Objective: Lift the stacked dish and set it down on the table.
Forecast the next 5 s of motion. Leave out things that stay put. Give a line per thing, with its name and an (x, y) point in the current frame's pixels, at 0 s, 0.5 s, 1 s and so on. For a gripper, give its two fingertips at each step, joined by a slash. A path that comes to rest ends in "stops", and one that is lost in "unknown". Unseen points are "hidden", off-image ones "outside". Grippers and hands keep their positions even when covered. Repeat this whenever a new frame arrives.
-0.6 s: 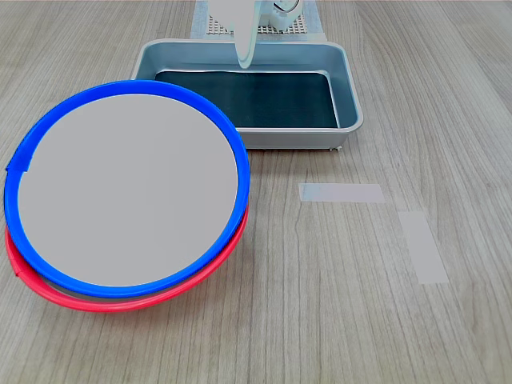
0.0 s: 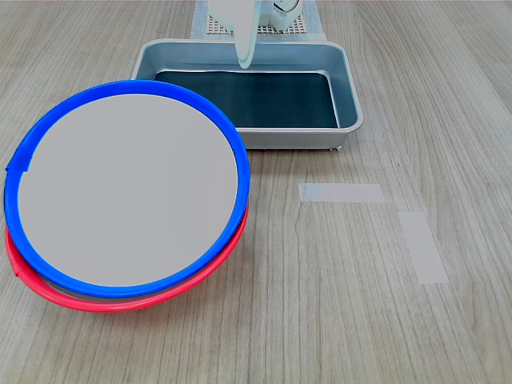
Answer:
blue-rimmed white dish: (127, 189) (127, 189) (127, 189) (127, 189) (128, 188) (130, 184) (130, 149) (253, 156) (389, 198) (407, 218) (401, 218)
white robot gripper: (244, 68)/(243, 62) (244, 68)/(243, 62) (242, 68)/(241, 62) (219, 63)/(214, 57) (152, 49)/(137, 46) (146, 92)/(140, 94) (144, 70)/(140, 71) (223, 72)/(226, 74) (318, 113)/(329, 117) (339, 144)/(360, 148) (314, 119)/(344, 122)

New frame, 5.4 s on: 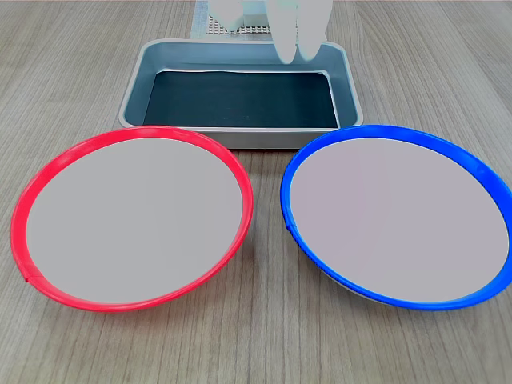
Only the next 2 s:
white robot gripper: (286, 63)/(307, 60) (263, 64)/(272, 58) (245, 64)/(244, 57) (246, 66)/(245, 60) (246, 68)/(246, 62)

